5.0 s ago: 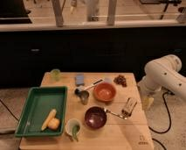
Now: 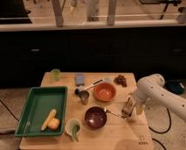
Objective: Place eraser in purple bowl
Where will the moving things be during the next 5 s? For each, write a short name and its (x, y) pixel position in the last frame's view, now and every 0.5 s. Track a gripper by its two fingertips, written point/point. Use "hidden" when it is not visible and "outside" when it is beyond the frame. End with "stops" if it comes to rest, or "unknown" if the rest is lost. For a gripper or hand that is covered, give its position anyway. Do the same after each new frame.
robot's right gripper: (138, 114)/(130, 96) (138, 115)/(129, 97) (138, 116)/(129, 98) (139, 116)/(129, 99) (139, 117)/(130, 100) stops

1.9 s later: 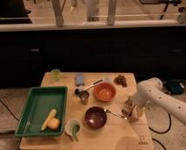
robot's right gripper: (139, 117)/(129, 100) (140, 117)/(130, 100) (140, 118)/(131, 101) (141, 118)/(131, 101) (141, 117)/(131, 101) (140, 117)/(130, 101) (141, 117)/(130, 101) (141, 117)/(130, 101) (141, 118)/(130, 101) (138, 117)/(127, 102) (133, 112)/(129, 106)

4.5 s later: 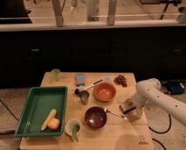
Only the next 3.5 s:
whiteboard eraser: (129, 106) (127, 106) (126, 106) (124, 106) (122, 107) (121, 107) (119, 107) (117, 107)
robot's right gripper: (138, 117)/(127, 102) (133, 112)/(129, 106) (132, 109)/(132, 108) (134, 106)/(134, 105) (134, 103)/(133, 102) (130, 103)/(129, 102) (125, 103)/(124, 102) (121, 105)/(120, 104)

